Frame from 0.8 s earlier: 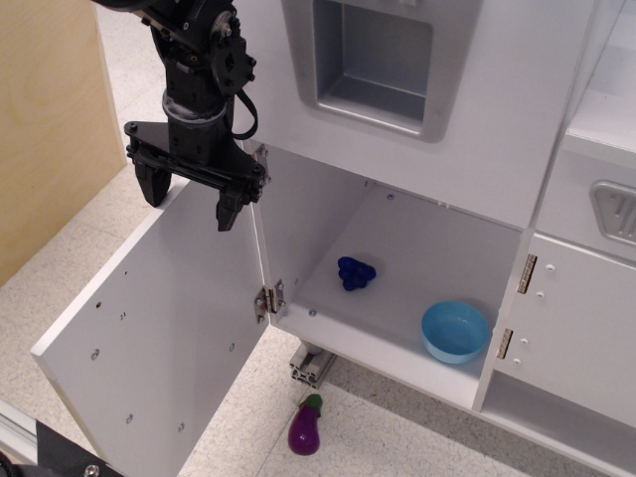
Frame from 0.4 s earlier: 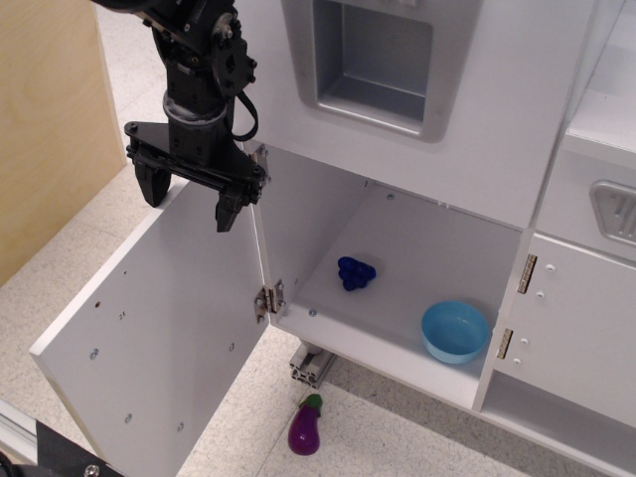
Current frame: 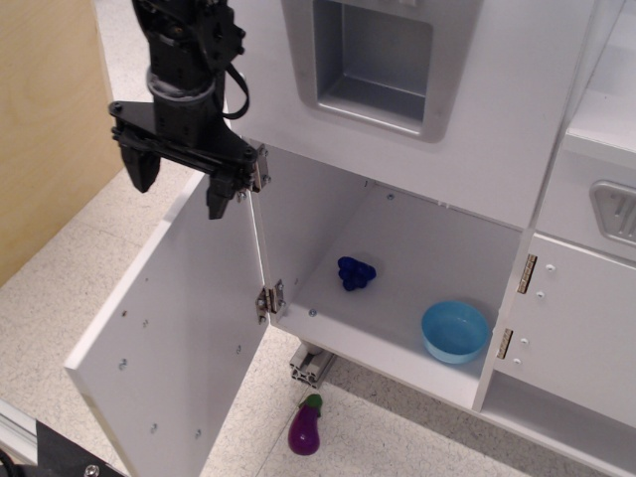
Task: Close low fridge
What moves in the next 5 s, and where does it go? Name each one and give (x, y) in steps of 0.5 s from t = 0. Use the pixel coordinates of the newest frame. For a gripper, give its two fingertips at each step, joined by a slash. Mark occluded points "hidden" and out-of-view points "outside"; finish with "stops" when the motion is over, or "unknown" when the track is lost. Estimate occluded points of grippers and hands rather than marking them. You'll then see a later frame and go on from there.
white lower fridge door: (176, 343) (198, 350) (212, 354) (227, 355) (274, 347) (307, 338) (310, 337) (313, 335) (330, 326) (353, 310) (371, 287)
black robot gripper: (142, 192)/(215, 219) (120, 241)/(189, 270) (136, 285)/(209, 308) (186, 286)/(259, 306) (237, 286)/(312, 300) (255, 266)/(334, 279) (212, 286)/(287, 308) (180, 316)/(251, 343) (231, 332)/(301, 348) (277, 331)/(346, 340) (305, 311)/(372, 315)

